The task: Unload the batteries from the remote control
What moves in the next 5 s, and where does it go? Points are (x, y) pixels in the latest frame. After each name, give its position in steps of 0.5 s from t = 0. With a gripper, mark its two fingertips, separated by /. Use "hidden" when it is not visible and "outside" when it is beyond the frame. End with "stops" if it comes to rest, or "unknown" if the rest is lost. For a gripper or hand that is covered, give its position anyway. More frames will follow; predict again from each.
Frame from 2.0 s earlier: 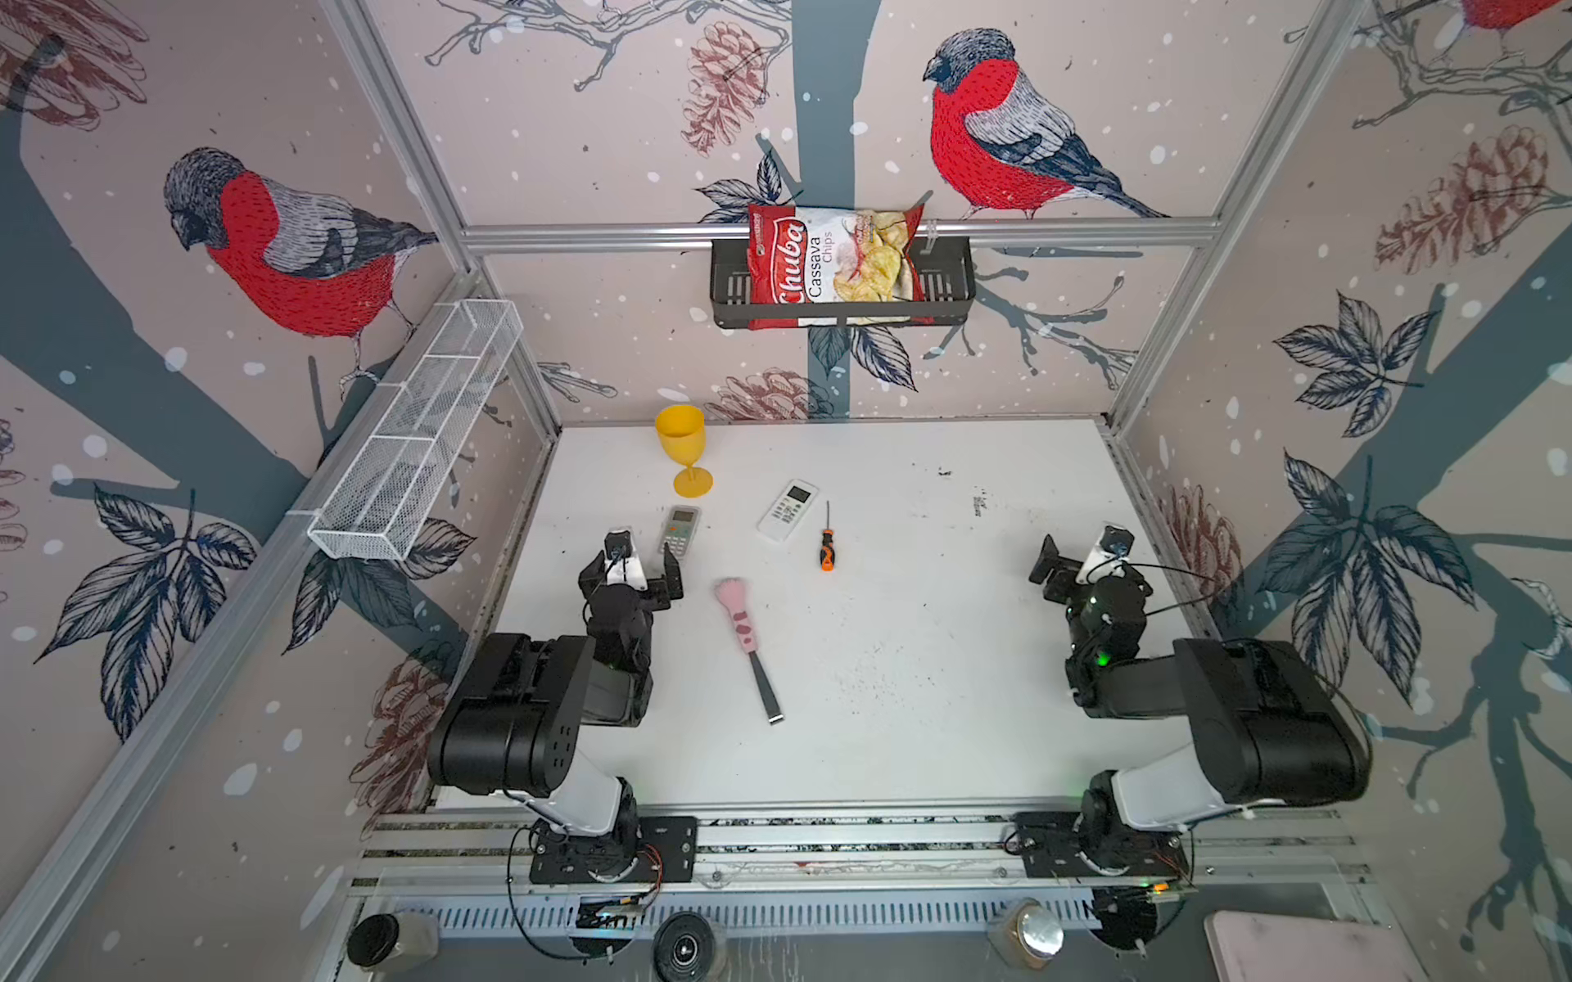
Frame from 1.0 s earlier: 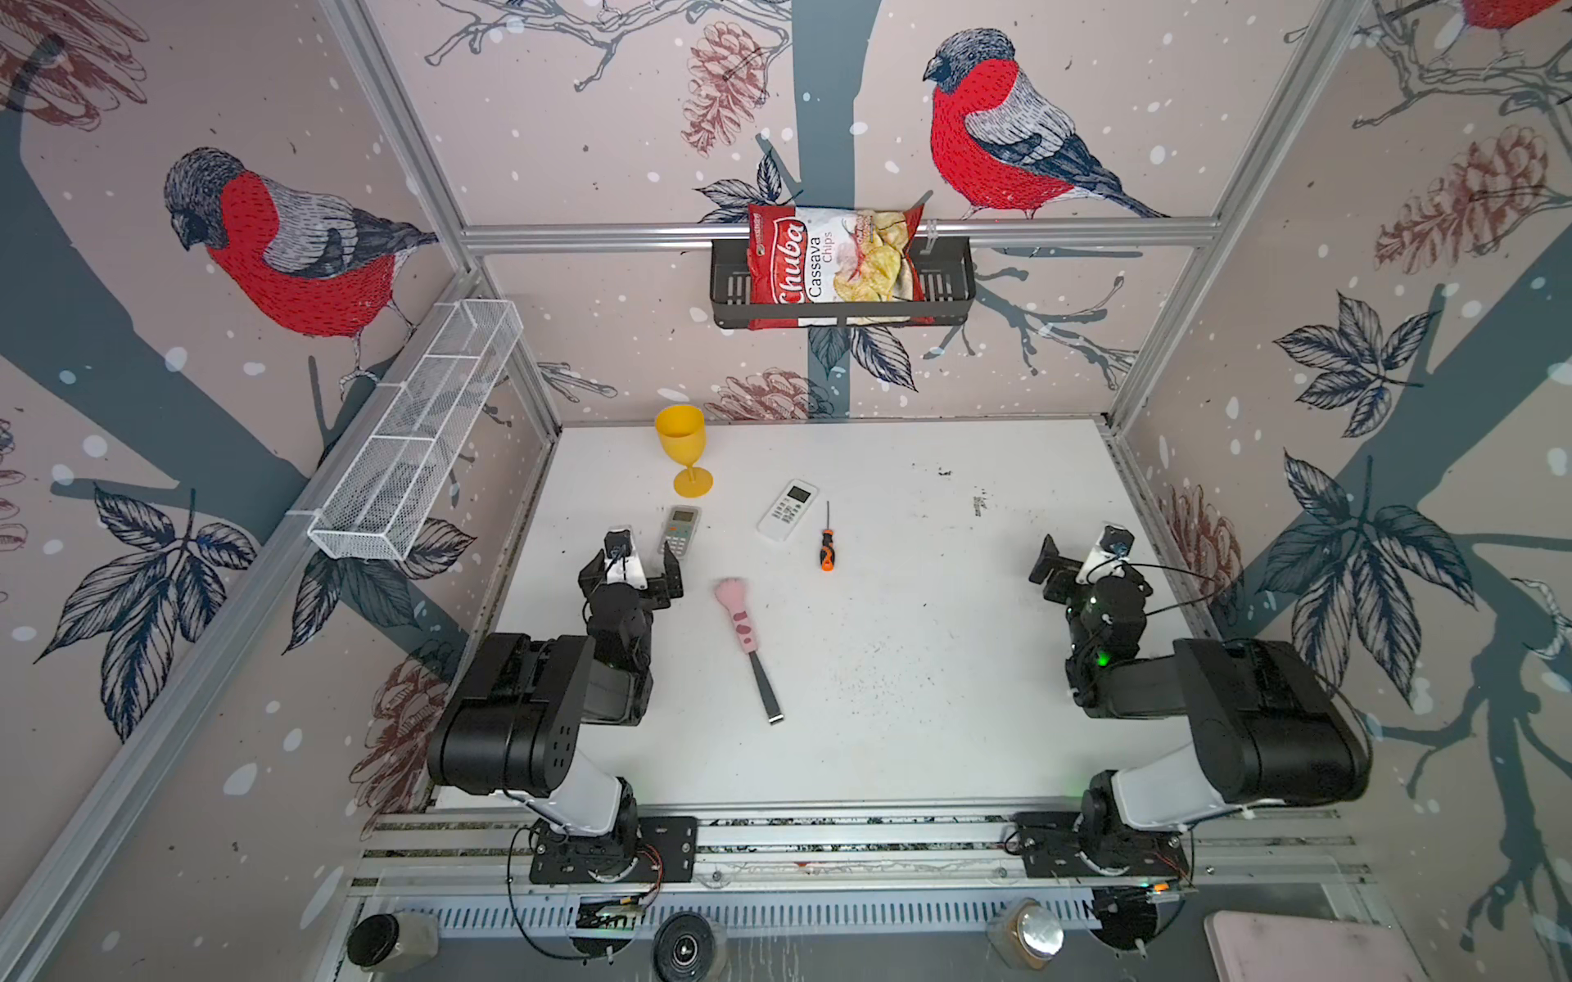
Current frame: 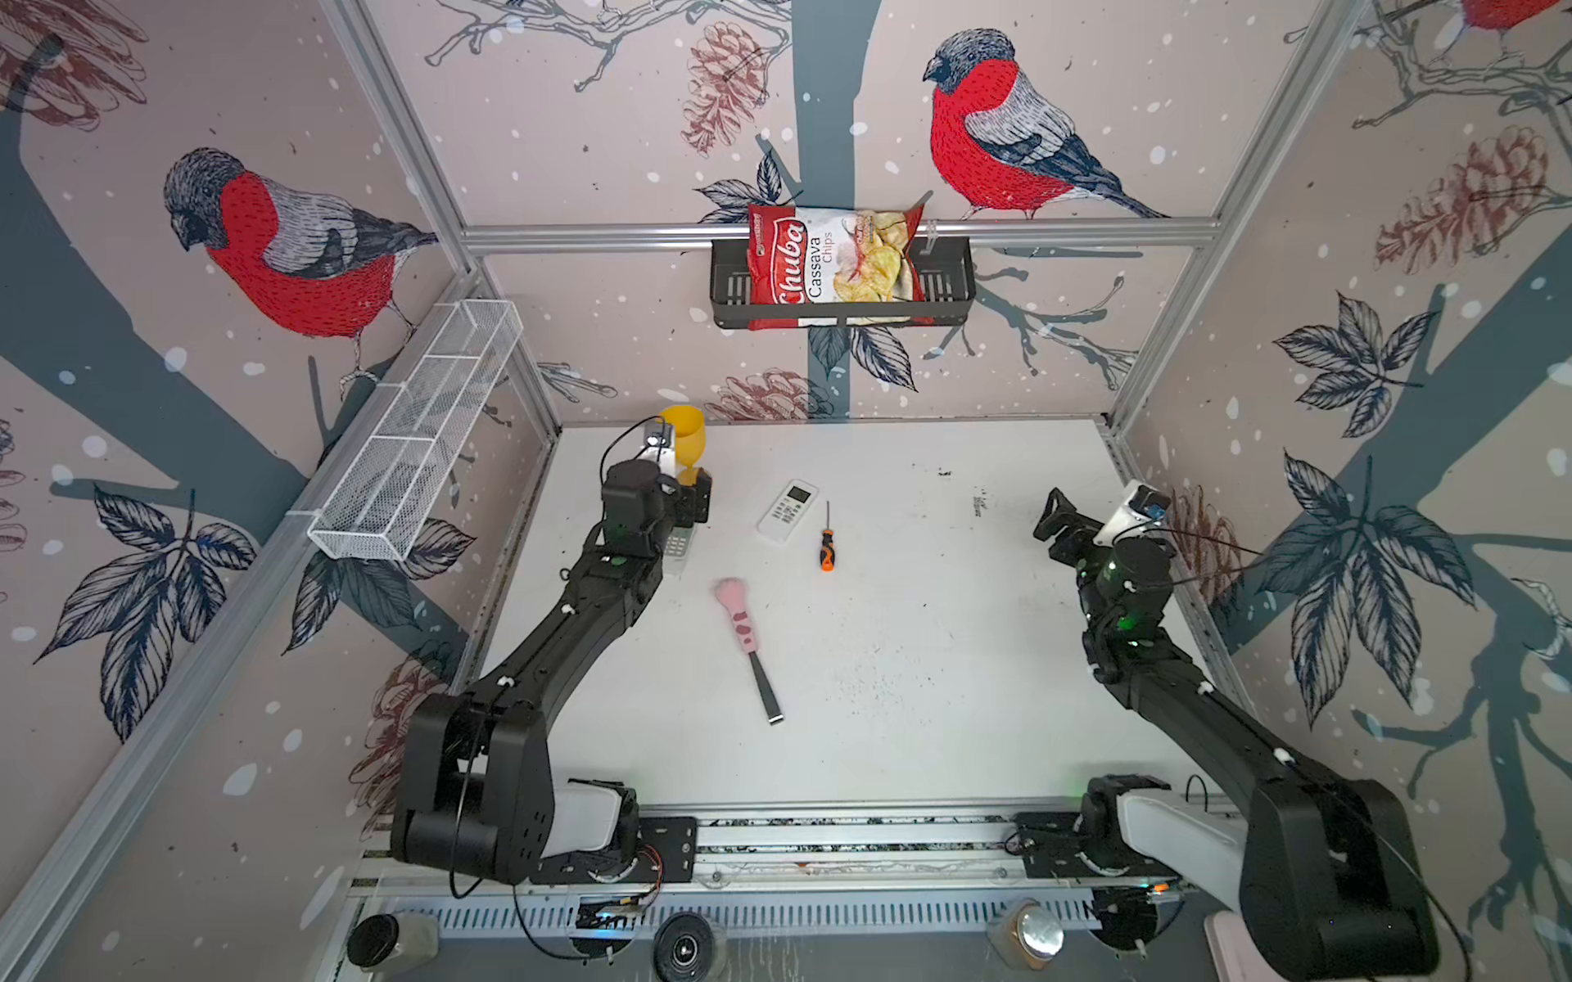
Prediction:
white remote control: (786, 511) (786, 511) (786, 511) (786, 511) (786, 511) (787, 508) (789, 501) (819, 472) (841, 453) stops
robot's left gripper: (637, 464)/(698, 470) (733, 463)/(782, 484) (770, 480)/(806, 498) (779, 495)/(814, 511) (785, 496)/(813, 509) (788, 498)/(810, 508) (790, 480)/(815, 491) (817, 453)/(840, 460) (841, 432)/(853, 441) (839, 415)/(842, 427) (842, 418)/(844, 430)
robot's right gripper: (1055, 492)/(1113, 515) (1008, 497)/(1056, 518) (972, 495)/(1018, 510) (964, 498)/(1012, 510) (962, 498)/(1010, 509) (961, 498)/(1010, 509) (956, 501)/(1003, 508) (934, 495)/(967, 475) (908, 487)/(923, 456) (880, 466)/(887, 442) (852, 453)/(855, 427)

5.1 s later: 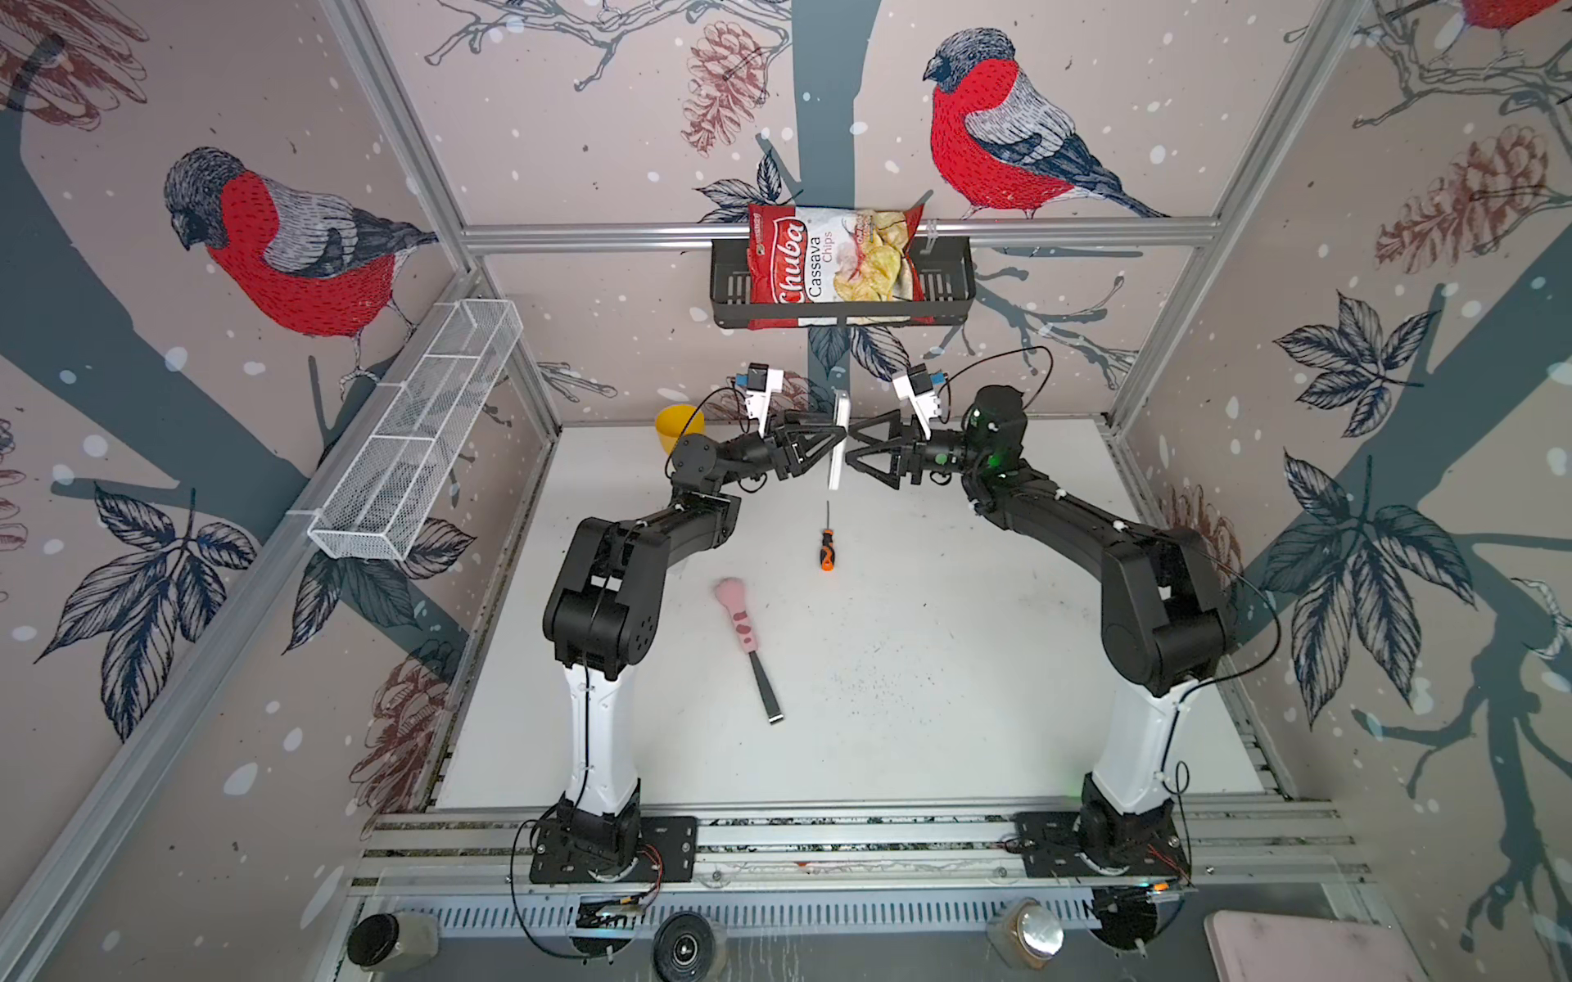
white remote control: (840, 442) (840, 444) (840, 444) (842, 444) (850, 443) (855, 462) (855, 520) (875, 545) stops
robot's left gripper: (843, 419)/(845, 431) (843, 420)/(845, 431) (846, 420)/(847, 432) (846, 420)/(847, 432) (839, 415)/(841, 436) (813, 429)/(826, 453) (805, 451)/(833, 476) (798, 456)/(843, 472) (784, 463)/(833, 475) (782, 465)/(831, 477) (804, 474)/(852, 491)
robot's right gripper: (847, 456)/(849, 431) (837, 464)/(836, 436) (834, 460)/(833, 438) (836, 456)/(835, 441) (844, 452)/(844, 438) (846, 475)/(858, 461) (849, 538)/(869, 522) (864, 561)/(883, 543) (864, 573)/(885, 551) (872, 577)/(898, 547) (893, 571)/(923, 543)

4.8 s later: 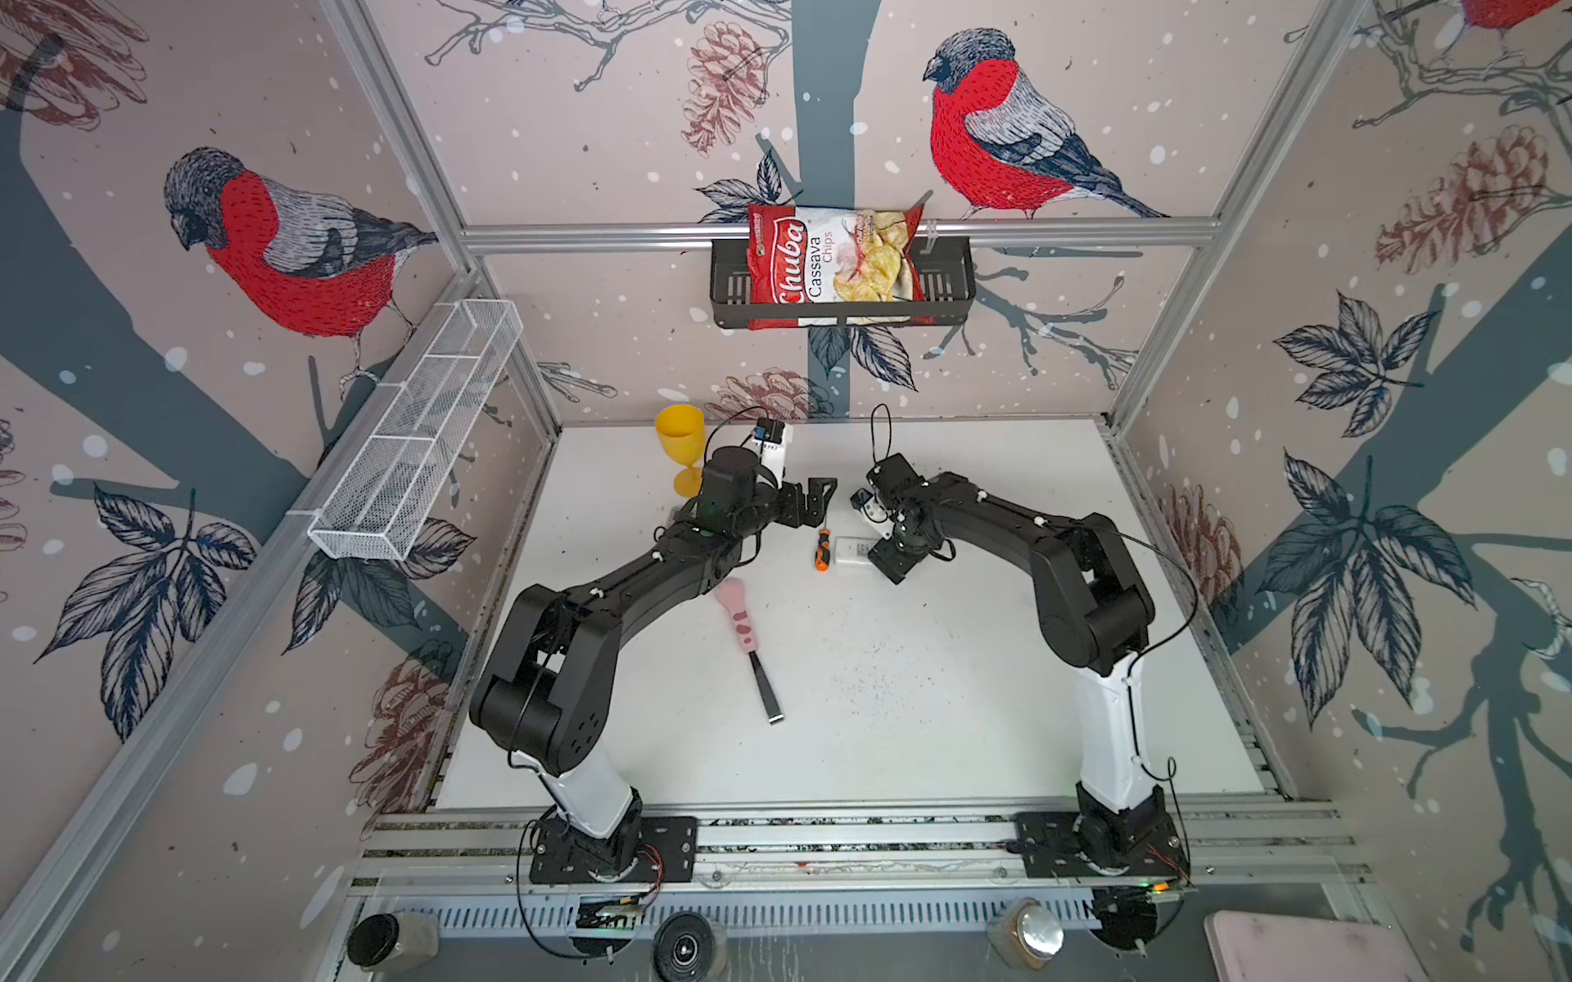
robot's left gripper: (787, 470)/(836, 482) (810, 483)/(856, 509) (842, 475)/(879, 513) (850, 507)/(870, 548) (856, 528)/(871, 565) (851, 529)/(867, 562) (859, 543)/(871, 574) (861, 547)/(869, 569) (845, 558)/(855, 582) (832, 559)/(843, 587) (828, 549)/(841, 578)
robot's right gripper: (887, 573)/(915, 544) (908, 561)/(945, 542) (944, 518)/(975, 524) (959, 505)/(982, 513) (960, 503)/(979, 512) (960, 503)/(977, 512) (960, 504)/(977, 514) (960, 505)/(976, 514) (959, 509)/(975, 518) (916, 518)/(933, 523) (863, 541)/(885, 540)

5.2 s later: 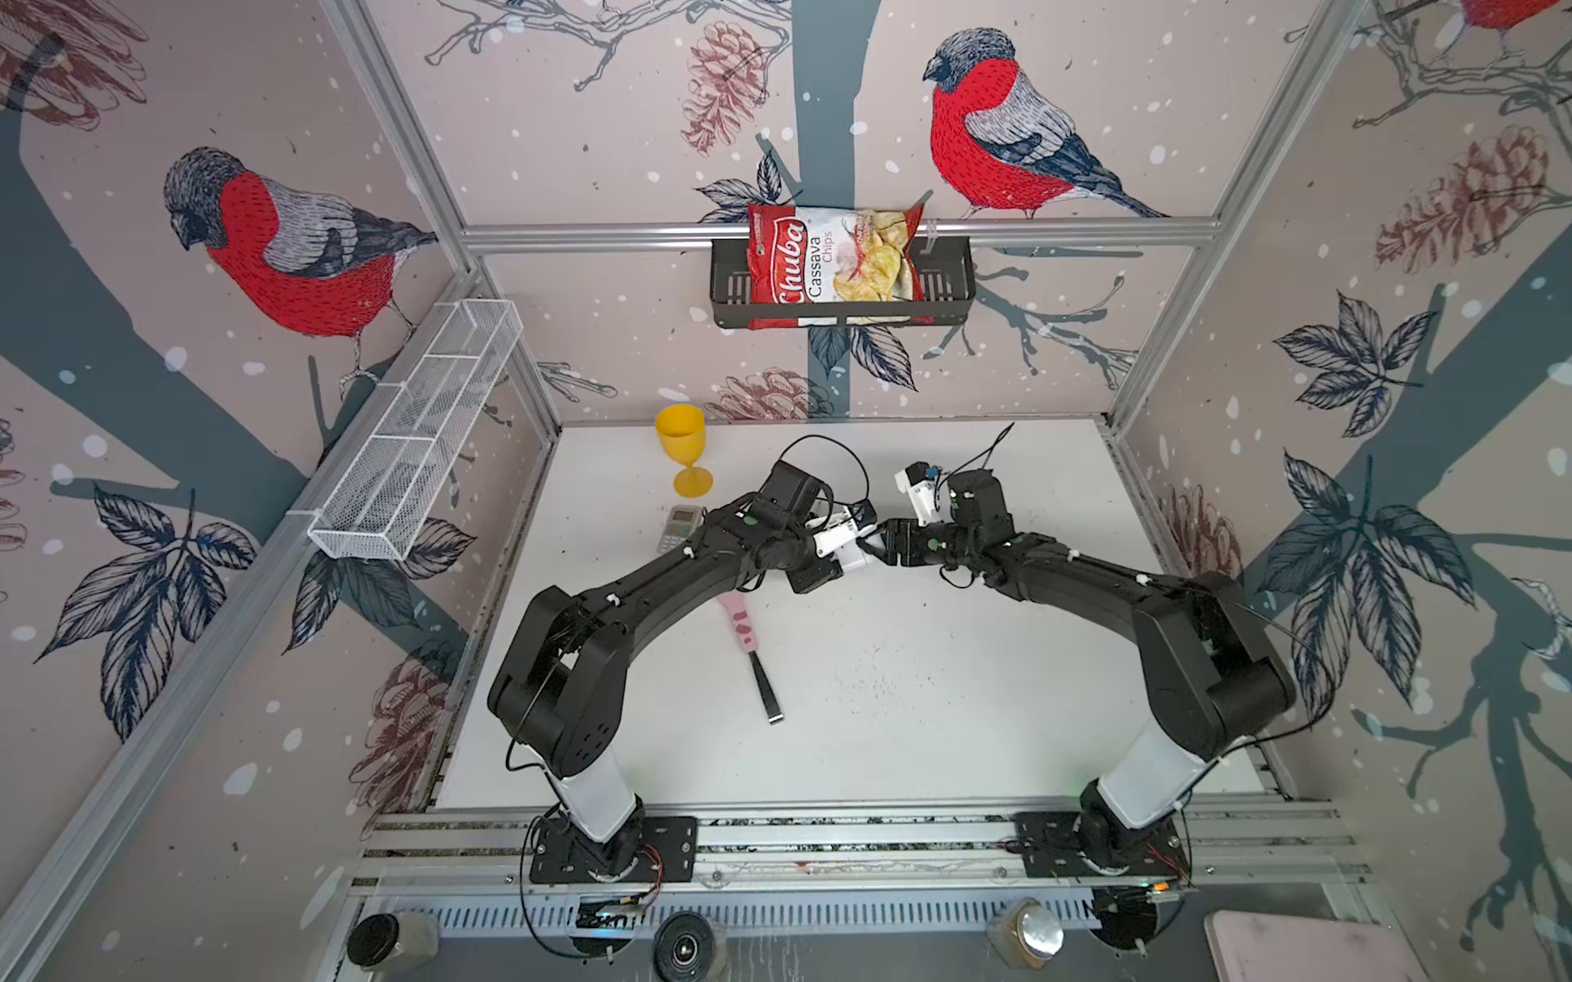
white remote control: (847, 557) (847, 557) (847, 557) (847, 557) (847, 557) (847, 557) (845, 557) (845, 557) (847, 569) (848, 580) (850, 592)
robot's left gripper: (827, 545)/(840, 574) (825, 546)/(839, 575) (825, 546)/(839, 575) (826, 546)/(839, 574) (826, 546)/(839, 575) (826, 545)/(839, 573) (821, 546)/(835, 575) (821, 546)/(835, 574) (823, 550)/(837, 578) (836, 565)/(848, 591) (836, 583)/(848, 609)
robot's right gripper: (858, 540)/(880, 540) (856, 543)/(872, 542) (861, 542)/(873, 541) (876, 539)/(884, 538) (860, 543)/(878, 541) (852, 543)/(872, 539) (858, 540)/(869, 538) (865, 534)/(871, 533) (883, 534)/(888, 533) (913, 542)/(920, 542) (920, 543)/(927, 544)

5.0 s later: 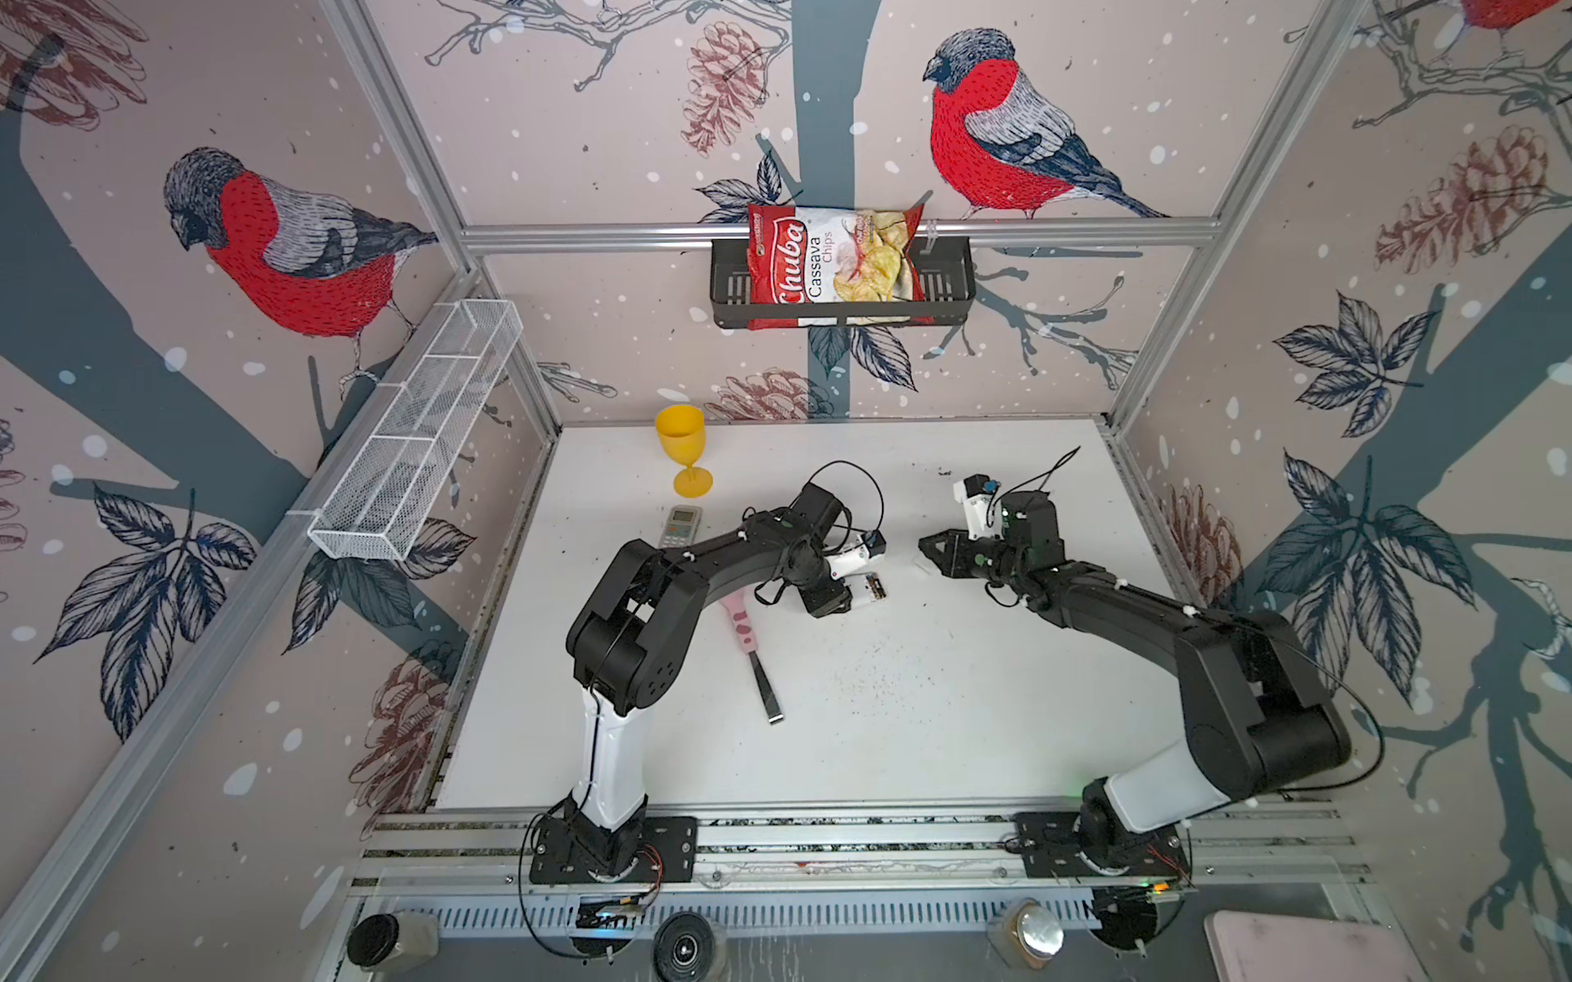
orange and black screwdriver: hidden hidden (806, 540) (806, 540) (806, 540) (804, 540) (803, 515) (823, 473) (818, 470) stops
robot's left gripper: (836, 583)/(848, 609) (830, 570)/(852, 615) (788, 499)/(827, 523) (786, 510)/(819, 517) (795, 532)/(823, 537) (797, 536)/(811, 538) (803, 514)/(812, 515) (828, 451)/(834, 449) (814, 456)/(818, 453) stops
robot's right gripper: (920, 543)/(927, 544) (918, 543)/(926, 543) (913, 546)/(921, 546) (914, 543)/(931, 543) (911, 543)/(928, 543) (908, 542)/(926, 543) (912, 542)/(935, 543) (892, 517)/(908, 513) (847, 489)/(856, 482) (821, 482)/(828, 478) (815, 480)/(817, 478)

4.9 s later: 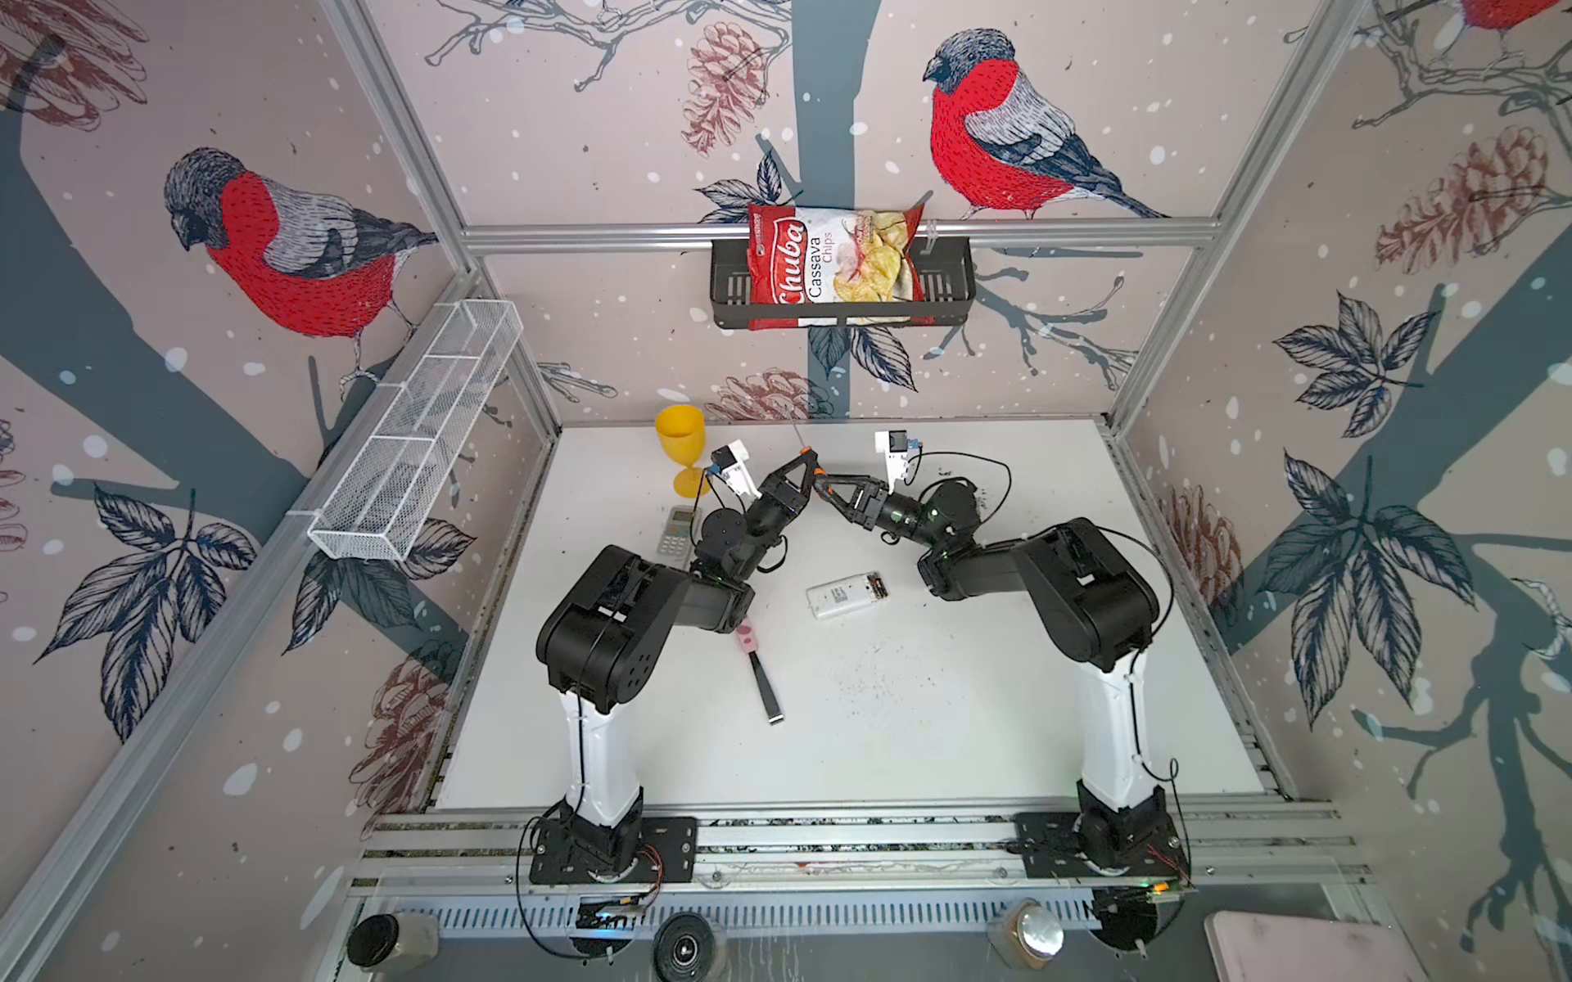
orange and black screwdriver: (811, 464) (815, 464) (818, 483) (819, 498) (820, 508) (818, 515) (831, 514) (855, 513) (875, 523) stops
robot's left gripper: (812, 456)/(815, 453) (813, 461)/(815, 458) (798, 470)/(804, 465) (793, 472)/(794, 472) (797, 474)/(800, 471) (798, 473)/(799, 473) (796, 470)/(796, 469) (825, 474)/(826, 473) (846, 483)/(847, 482) stops
robot's right gripper: (815, 481)/(818, 478) (817, 482)/(817, 481) (819, 493)/(823, 489) (820, 524)/(827, 517) (824, 533)/(831, 525) (824, 538)/(835, 525) (841, 546)/(856, 528) (859, 532)/(862, 510) (870, 530)/(870, 520) stops

